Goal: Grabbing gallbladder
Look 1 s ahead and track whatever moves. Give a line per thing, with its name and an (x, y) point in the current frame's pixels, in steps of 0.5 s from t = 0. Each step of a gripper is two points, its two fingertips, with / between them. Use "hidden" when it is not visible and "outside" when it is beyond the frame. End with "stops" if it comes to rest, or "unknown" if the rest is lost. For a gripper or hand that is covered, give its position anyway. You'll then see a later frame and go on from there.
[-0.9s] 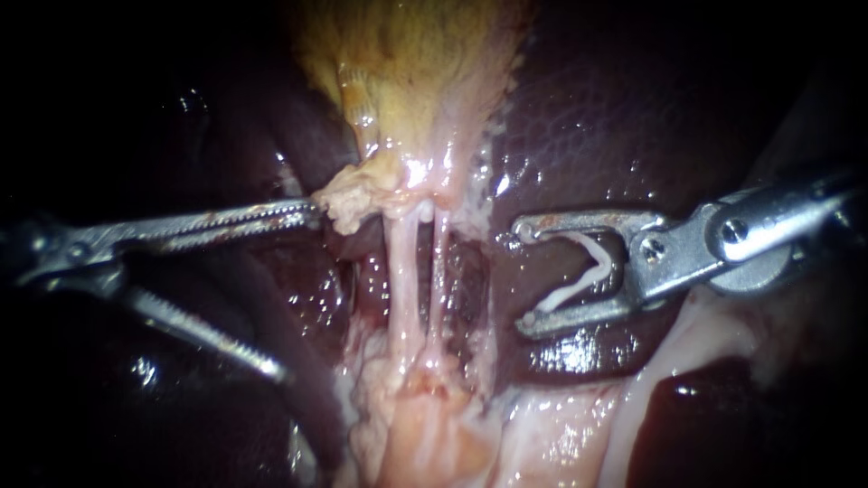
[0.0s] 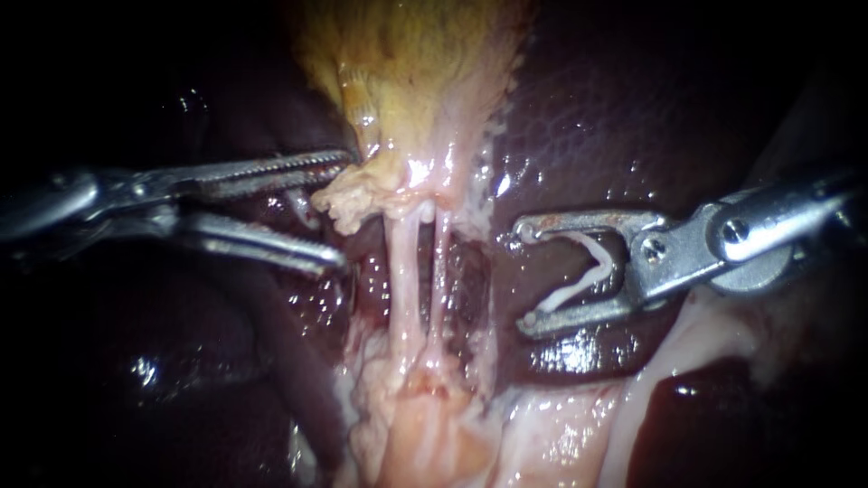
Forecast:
left gripper: (353, 159)/(345, 263) (384, 181)/(385, 209) (361, 182)/(363, 199)

